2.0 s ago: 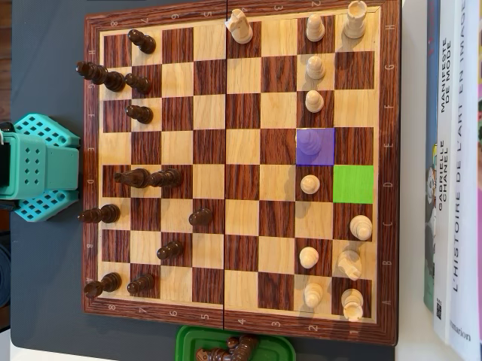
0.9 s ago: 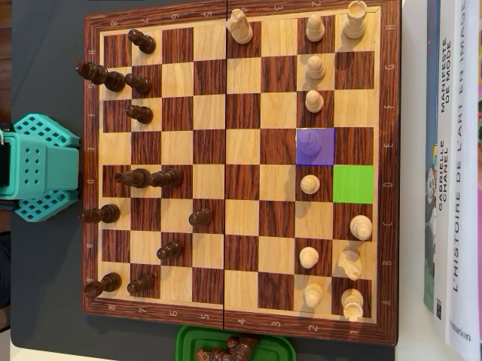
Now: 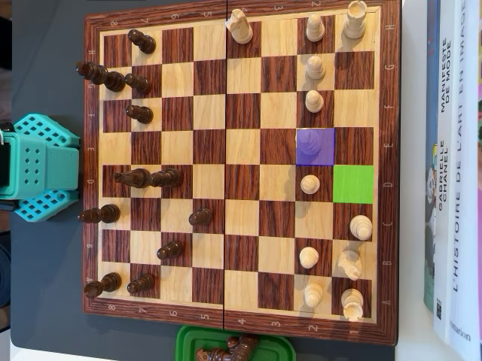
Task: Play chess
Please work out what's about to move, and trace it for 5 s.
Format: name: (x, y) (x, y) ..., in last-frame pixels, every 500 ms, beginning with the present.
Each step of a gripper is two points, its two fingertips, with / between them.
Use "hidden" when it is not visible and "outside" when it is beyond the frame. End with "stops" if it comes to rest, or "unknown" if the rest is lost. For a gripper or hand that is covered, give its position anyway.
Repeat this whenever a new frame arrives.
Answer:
gripper: outside outside outside outside outside (114, 128)/(114, 148) (160, 104)/(163, 122) (227, 105)/(230, 122) (268, 106)/(271, 123) (276, 104)/(279, 121) (290, 106)/(292, 123)

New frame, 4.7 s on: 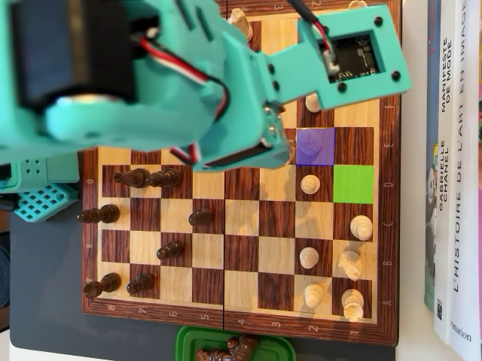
gripper: (278, 104)/(281, 121) (291, 114)/(293, 131) (298, 116)/(302, 137) (298, 104)/(302, 129) (305, 105)/(309, 129) (303, 112)/(307, 135) (307, 113)/(311, 137) (307, 116)/(311, 139) (308, 122)/(311, 146) (308, 122)/(309, 130) (308, 122)/(309, 129)

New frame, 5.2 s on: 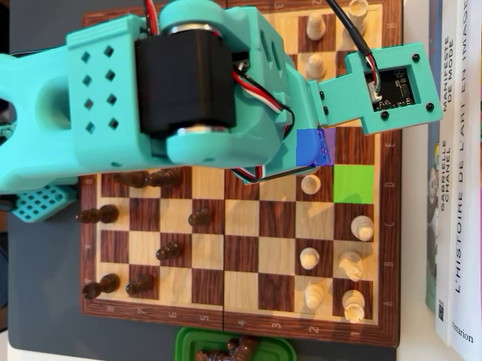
gripper: (308, 122)/(309, 129) (309, 118)/(310, 126) (321, 121)/(322, 129) (331, 135)/(332, 143) (336, 151)/(336, 159) (351, 157)/(351, 165) (351, 169)/(351, 177) (350, 169)/(350, 177) (355, 168)/(355, 176) (350, 168)/(351, 179) (351, 162)/(352, 174)

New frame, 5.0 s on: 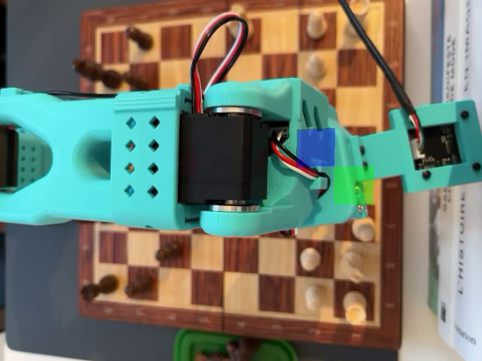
gripper: (351, 162)/(352, 174) (351, 163)/(352, 179) (352, 163)/(354, 181) (354, 163)/(356, 182) (338, 160)/(339, 181) (277, 183)/(276, 208) (191, 190)/(187, 219) (107, 173)/(100, 213) outside outside outside

